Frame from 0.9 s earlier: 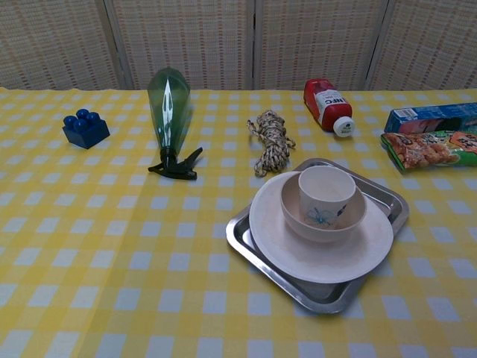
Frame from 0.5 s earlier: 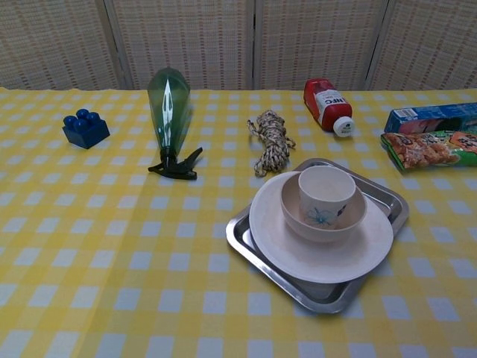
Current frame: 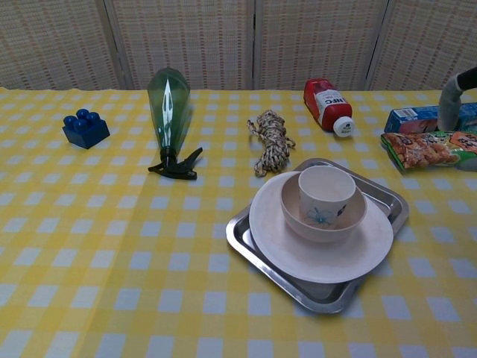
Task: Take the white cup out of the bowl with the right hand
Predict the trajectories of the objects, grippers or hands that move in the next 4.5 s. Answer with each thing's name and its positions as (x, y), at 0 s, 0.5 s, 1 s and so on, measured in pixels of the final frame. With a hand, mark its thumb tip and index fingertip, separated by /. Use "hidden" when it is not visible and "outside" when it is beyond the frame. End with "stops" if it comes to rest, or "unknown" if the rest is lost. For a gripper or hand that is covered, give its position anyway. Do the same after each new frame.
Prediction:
white cup with blue flower print: (326, 197) (326, 197) (326, 197) (323, 196) (320, 176) (368, 137) (421, 177) (455, 230) (453, 254) (449, 251)
right robot hand: (457, 166)/(446, 131) (390, 189)/(378, 161) (348, 204)/(336, 181) (332, 209)/(325, 192) (332, 201)/(326, 184) (381, 168)/(377, 148) (438, 210)/(431, 187) (476, 262)/(467, 237) (476, 278)/(469, 253) (476, 268)/(474, 235)

